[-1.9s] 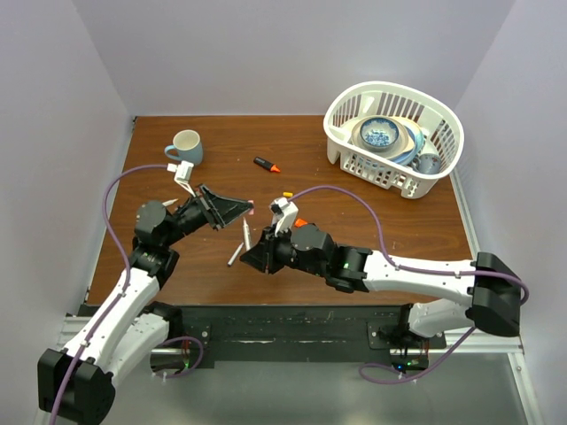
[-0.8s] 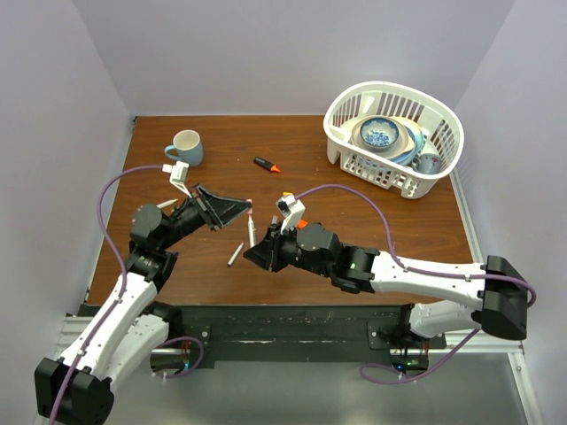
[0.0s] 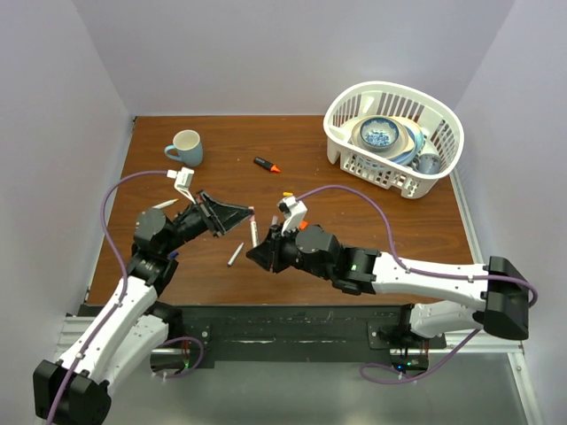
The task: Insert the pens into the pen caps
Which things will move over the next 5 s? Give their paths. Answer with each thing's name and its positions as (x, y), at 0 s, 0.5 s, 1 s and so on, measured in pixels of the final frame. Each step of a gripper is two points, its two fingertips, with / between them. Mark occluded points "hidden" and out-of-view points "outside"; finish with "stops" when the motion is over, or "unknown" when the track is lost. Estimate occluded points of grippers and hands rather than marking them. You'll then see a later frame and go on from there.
robot's left gripper: (251, 209)/(251, 210) (244, 205)/(245, 205) (245, 204)/(246, 204) (239, 203)/(250, 202) (240, 192)/(249, 204) (249, 190)/(251, 212) (252, 193)/(253, 210) (256, 197)/(257, 208) (256, 197)/(256, 208) (256, 202)/(256, 203) (254, 212)/(254, 213)
robot's right gripper: (249, 251)/(252, 250) (254, 239)/(256, 238) (256, 237)/(258, 235) (242, 226)/(245, 224) (254, 228)/(257, 226) (253, 250)/(255, 248) (245, 253)/(247, 250) (245, 252)/(246, 250) (245, 253)/(247, 250) (246, 254)/(248, 251) (250, 256)/(251, 254)

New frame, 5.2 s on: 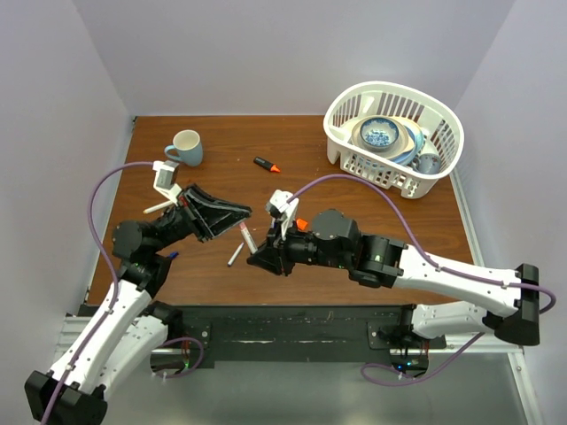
white pen with pink tip: (249, 239) (247, 231) (249, 232) (249, 228) (255, 226) (271, 231) (269, 230) (258, 236) (260, 243) (264, 242) (265, 243)
pink pen cap: (241, 221) (239, 213) (241, 215) (242, 211) hidden (278, 212) (268, 210) (258, 217) (262, 225) (267, 226) (268, 227)
robot's left gripper: (252, 212)/(252, 213) (251, 204)/(251, 205) (253, 208)/(253, 208) (254, 205)/(254, 206) (257, 201)/(257, 202) (276, 190)/(277, 191) (272, 197)/(273, 197) (262, 212)/(263, 212) (261, 218)/(264, 218) (239, 219)/(250, 219) (229, 245)/(240, 246)
robot's right gripper: (248, 256)/(250, 253) (247, 246)/(249, 244) (251, 246)/(253, 243) (251, 243)/(253, 240) (256, 238)/(258, 236) (266, 233)/(270, 229) (292, 243)/(303, 232) (303, 251)/(320, 238) (304, 251)/(322, 238) (311, 250)/(331, 240) (311, 248)/(330, 238)

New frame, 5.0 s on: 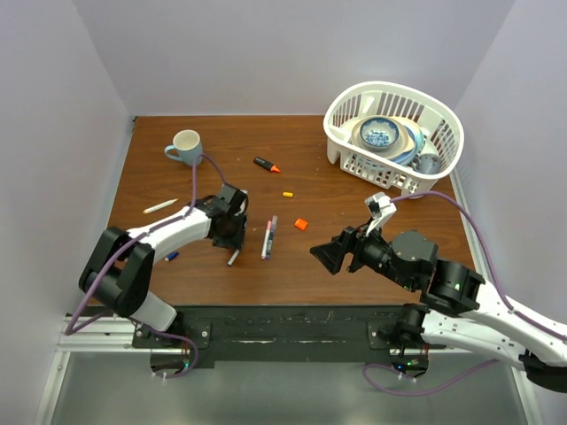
short white pen with blue tip: (236, 254) (233, 252) (250, 251) (264, 239) (276, 228) (284, 227) (312, 228) (318, 229) (303, 231) stops
robot's left gripper: (229, 246)/(240, 248) (232, 250)/(234, 250) (249, 250)/(249, 250) (275, 223)/(275, 223) (275, 229)/(275, 229) (263, 218)/(275, 218) (219, 223)/(227, 208) (180, 243)/(184, 222) (154, 248)/(157, 233) (164, 260)/(166, 241) (173, 264)/(172, 246)
robot's right gripper: (311, 248)/(330, 238) (312, 247)/(332, 237) (299, 256)/(318, 247) (276, 253)/(286, 247) (271, 244)/(275, 242) (280, 237)/(281, 237) (310, 236)/(310, 236) (315, 241)/(315, 241) (301, 242)/(302, 241) stops

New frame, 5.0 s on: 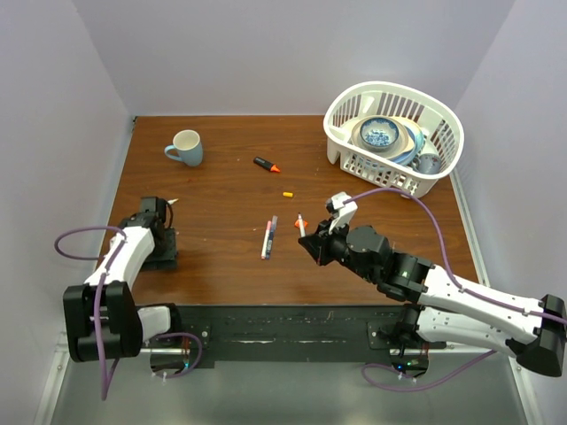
short white pen with blue tip: (302, 228) (300, 226) (299, 225) (302, 224) (304, 225) (295, 232) (277, 241) (264, 240) (259, 238) stops
blue pen cap: hidden hidden hidden (173, 257) (177, 250) (203, 226) (243, 200) (249, 209) stops
robot's left gripper: (173, 264)/(172, 246) (171, 267)/(170, 252) (170, 263)/(170, 257) (168, 264)/(167, 254) (170, 255)/(170, 255) (190, 218)/(190, 218) (249, 197)/(249, 197) (247, 208)/(247, 208) stops
robot's right gripper: (301, 238)/(301, 238) (300, 236)/(300, 236) (299, 235)/(299, 235) (301, 234)/(302, 234) (302, 234)/(302, 234) (295, 244)/(296, 243) (275, 252)/(276, 252) (263, 250)/(263, 250) (259, 251)/(260, 250) stops

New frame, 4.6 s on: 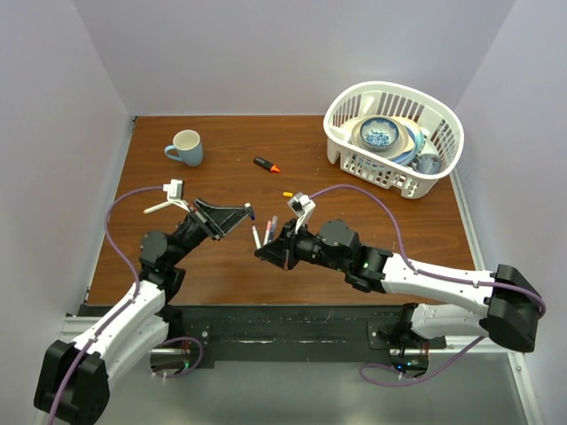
short white pen with blue tip: (257, 239) (257, 238) (256, 237) (254, 237) (258, 237) (259, 234) (258, 230) (259, 232) (256, 230) (257, 224) (266, 222)
blue pen cap: (250, 212) (249, 212) (250, 213) (248, 216) (252, 220) (253, 216) (253, 211) (253, 214) (249, 213) (250, 208) (261, 206)
robot's left gripper: (250, 208)/(250, 208) (249, 208)/(249, 208) (249, 210)/(249, 210) (247, 212)/(247, 212) (251, 217)/(251, 217) (254, 213)/(255, 214) (255, 192)/(259, 196) (258, 198)/(258, 198) (253, 205)/(253, 205) (253, 200)/(254, 200) (264, 198)/(265, 198)
robot's right gripper: (257, 252)/(257, 251) (256, 252)/(257, 251) (256, 250)/(256, 250) (254, 249)/(255, 249) (258, 248)/(258, 248) (258, 244)/(259, 244) (257, 239)/(257, 238) (258, 240)/(258, 239) (259, 239)/(259, 238) (260, 231)/(260, 231) (266, 231)/(266, 231)

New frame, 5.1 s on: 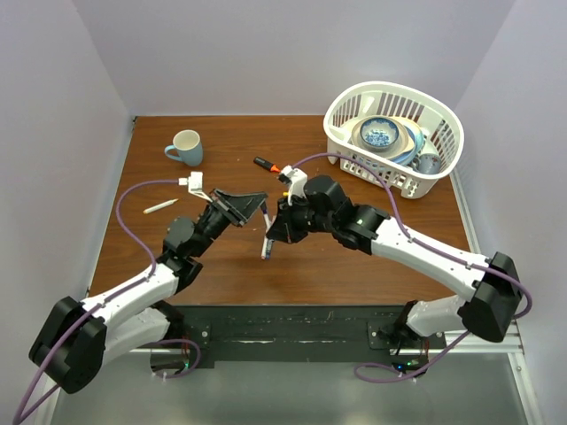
short white pen with blue tip: (268, 222) (267, 243) (246, 244) (247, 244) (253, 244) stops
blue pen cap: (263, 205) (266, 224) (246, 226) (248, 228) (253, 228) stops
white pen with yellow tip: (160, 206) (160, 206) (160, 206) (160, 206) hidden (160, 206) (163, 212) (166, 220) (167, 224) (171, 223) (178, 221)
robot's left gripper: (267, 197)/(268, 197) (263, 209)/(264, 209) (246, 220)/(248, 220) (249, 221)/(252, 221) (211, 192)/(233, 187) (146, 181)/(165, 171) (148, 202)/(166, 194) (154, 214)/(173, 206) (155, 223)/(176, 215) (159, 224)/(175, 221) (176, 223)/(181, 223)
robot's right gripper: (269, 231)/(269, 230) (286, 235)/(299, 230) (309, 239)/(323, 236) (315, 240)/(330, 237) (322, 241)/(337, 238) (331, 241)/(347, 238) (336, 238)/(353, 234) (342, 238)/(358, 234) (348, 242)/(363, 238) (353, 245)/(367, 241) (354, 244)/(368, 240)

